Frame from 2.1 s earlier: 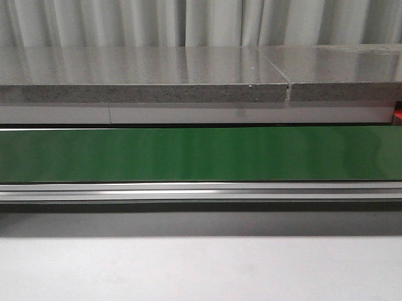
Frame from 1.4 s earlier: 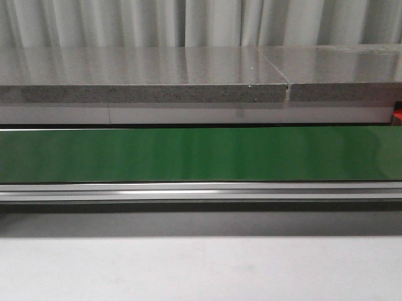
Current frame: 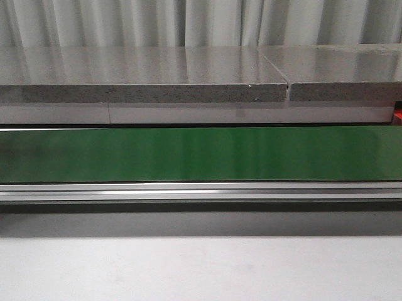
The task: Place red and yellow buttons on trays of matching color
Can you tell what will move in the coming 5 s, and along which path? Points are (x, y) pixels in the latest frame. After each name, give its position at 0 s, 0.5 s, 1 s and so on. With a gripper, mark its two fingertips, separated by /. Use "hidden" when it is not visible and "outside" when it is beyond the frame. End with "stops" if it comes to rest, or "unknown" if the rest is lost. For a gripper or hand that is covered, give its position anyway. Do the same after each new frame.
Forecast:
yellow push button: hidden (1, 142) (8, 127) (27, 127) (46, 126) (70, 126) (91, 126) (111, 125) (134, 125) (159, 125) (181, 125)

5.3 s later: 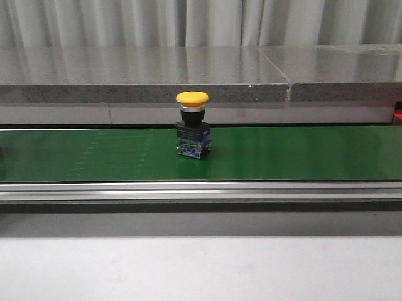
yellow push button: (193, 125) (214, 125) (235, 125) (256, 124) (279, 124) (301, 124) (324, 124) (341, 123) (375, 93) hidden hidden
red push button: hidden hidden (18, 126) (37, 126) (59, 125) (81, 125) (104, 125) (125, 125) (145, 125) (166, 125) (187, 124)
robot's right gripper: outside outside outside outside outside outside (331, 69)/(374, 68) (329, 108)/(361, 103) (350, 73)/(375, 70) outside outside

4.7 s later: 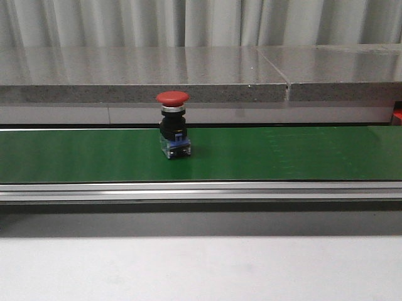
red push button: (174, 125) (196, 124) (217, 124) (238, 124) (260, 124) (283, 123) (307, 123) (329, 123) (357, 94) (381, 51) hidden
robot's right gripper: outside outside outside outside outside outside (357, 56)/(401, 57) (314, 105)/(353, 101) (326, 107)/(346, 104) outside outside

